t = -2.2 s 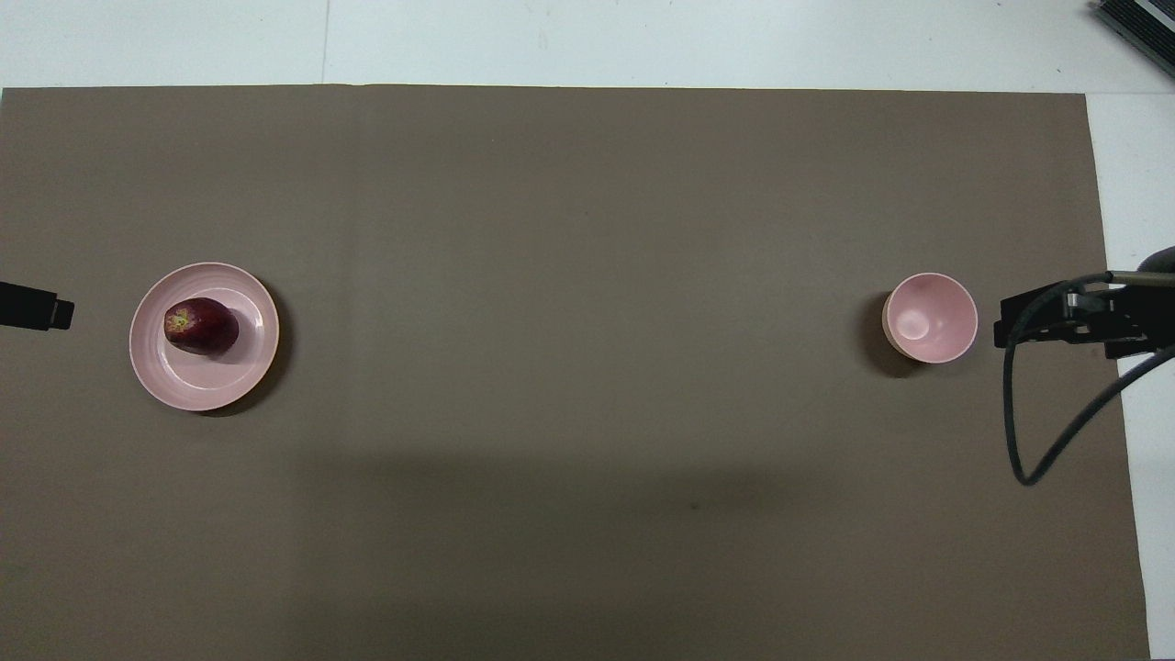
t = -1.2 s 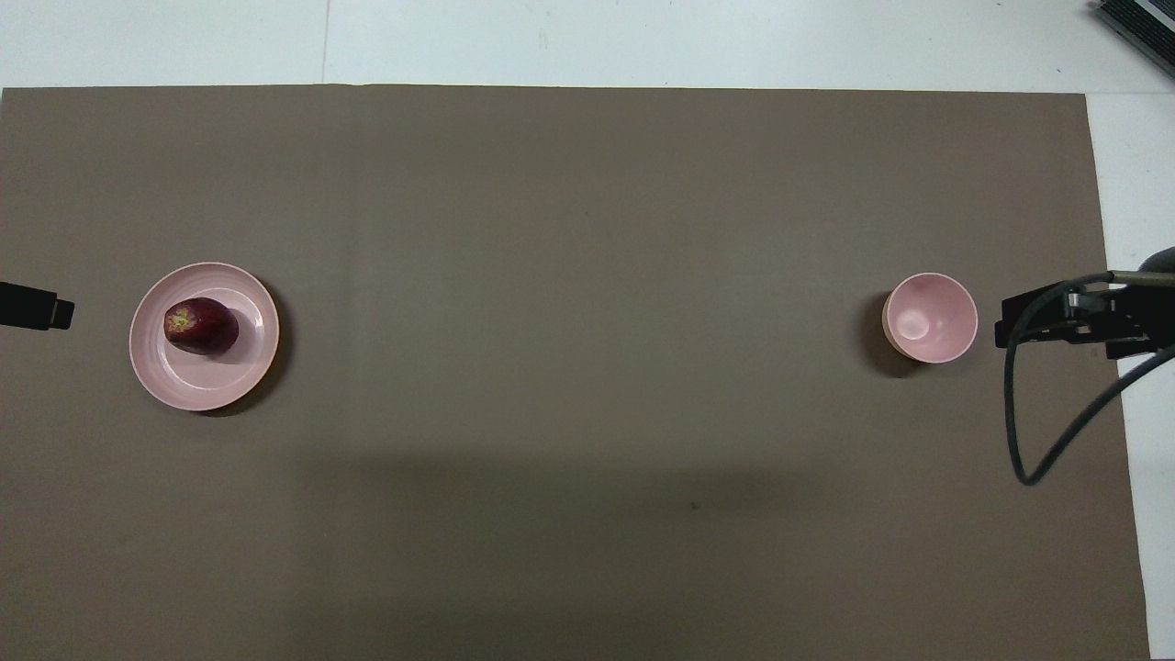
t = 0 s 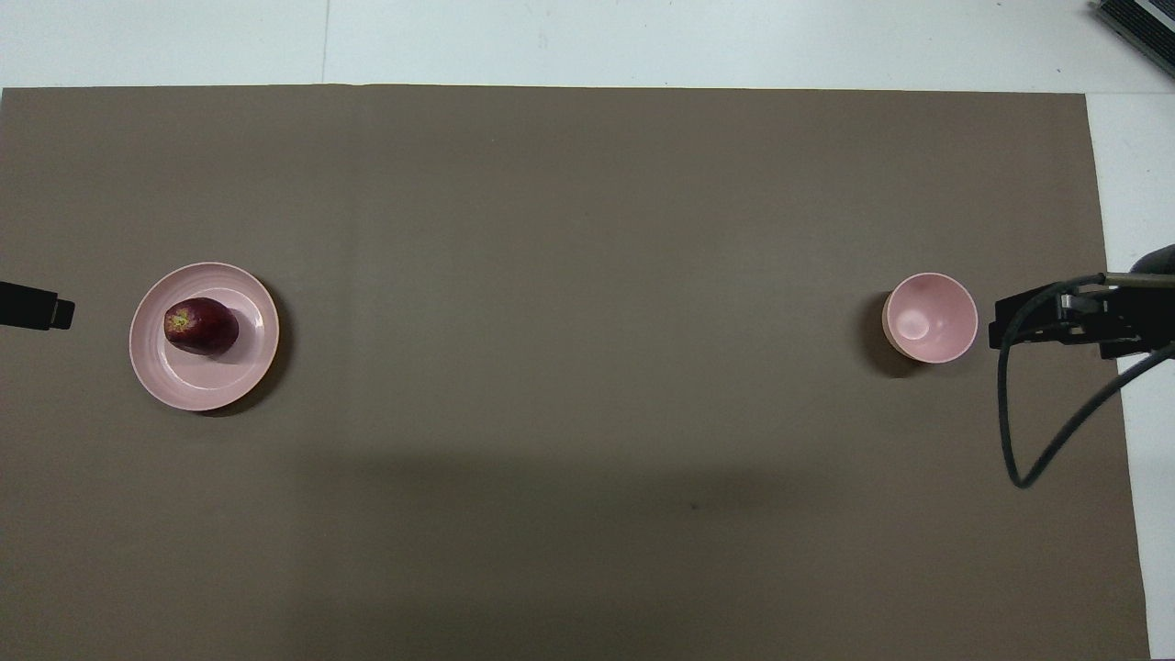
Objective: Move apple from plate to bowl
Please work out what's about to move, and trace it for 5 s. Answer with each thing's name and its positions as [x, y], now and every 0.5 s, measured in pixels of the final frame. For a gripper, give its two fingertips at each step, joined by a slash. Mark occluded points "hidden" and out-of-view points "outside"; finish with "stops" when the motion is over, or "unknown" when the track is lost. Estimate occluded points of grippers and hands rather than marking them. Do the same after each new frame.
robot's left gripper: [58, 317]/outside [58, 317]/outside [58, 317]/outside [62, 317]/outside [79, 314]/outside [95, 296]/outside [151, 305]/[62, 290] [187, 313]/[107, 302] [197, 306]/[122, 299] [211, 308]/[142, 304] [217, 322]/[162, 319]
robot's right gripper: [1102, 346]/[997, 336] [1106, 346]/[1001, 336] [1108, 347]/[1003, 336] [1117, 354]/[1013, 339] [1051, 385]/[958, 349] [932, 406]/[857, 350] [786, 413]/[731, 341] [667, 410]/[634, 329] [618, 405]/[594, 320] [581, 416]/[561, 333] [574, 416]/[556, 334]

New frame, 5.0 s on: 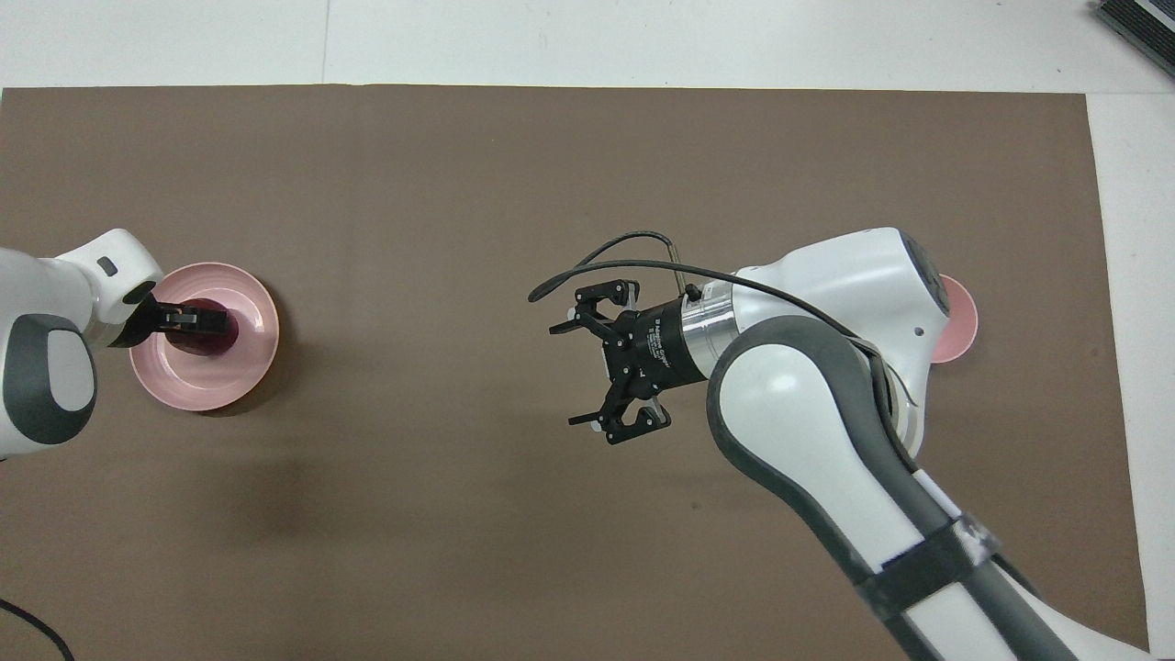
dark red apple: [200, 327] [196, 322] [211, 300] [289, 283] [367, 274] [453, 295] [510, 329] [533, 337] [547, 335] stops
robot's left gripper: [219, 322]/[161, 319] [210, 319]/[159, 314] [212, 294]/[159, 290] [297, 276]/[255, 279] [366, 259]/[334, 269] [459, 278]/[426, 290] [527, 321]/[489, 332] [537, 320]/[499, 333] [558, 317]/[519, 331] stops
robot's right gripper: [574, 416]/[556, 334] [573, 417]/[555, 335] [572, 418]/[554, 336] [571, 418]/[553, 336] [564, 404]/[550, 320] [547, 380]/[542, 296] [551, 371]/[547, 287] [548, 372]/[544, 287] [538, 374]/[533, 293] [535, 367]/[531, 298] [537, 365]/[533, 297]

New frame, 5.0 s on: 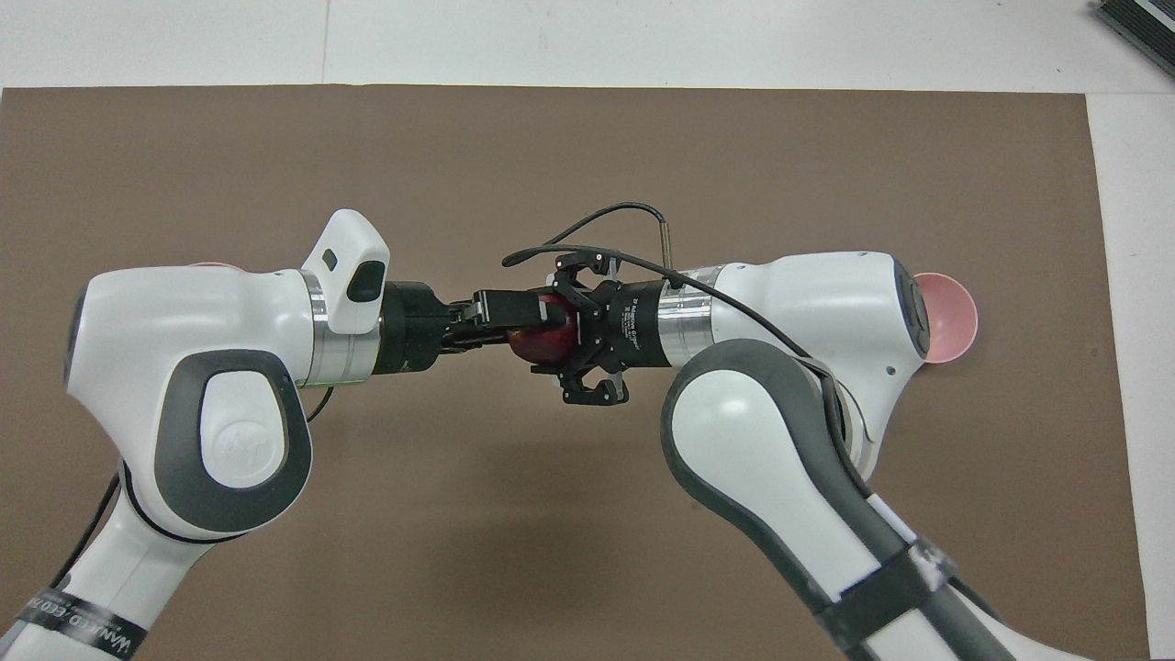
dark red apple: [549, 332] [554, 331] [616, 325] [717, 321] [842, 318] [942, 332] [933, 325] [929, 319] stops
robot's left gripper: [555, 311]/[514, 328] [541, 310]/[486, 325] [444, 311]/[381, 315] [327, 299]/[251, 291] [267, 272]/[181, 261] [207, 263]/[108, 250] [177, 281]/[73, 269] [146, 294]/[41, 286] [113, 304]/[6, 296] [96, 310]/outside [59, 307]/outside
robot's right gripper: [536, 365]/[532, 297] [541, 364]/[537, 297] [611, 359]/[600, 295] [719, 349]/[693, 293] [851, 336]/[810, 294] [960, 339]/[907, 315] [954, 329]/[905, 311] [966, 317]/[905, 295] [1010, 295]/[937, 284] [995, 312]/[909, 303] [1054, 318]/[957, 315]

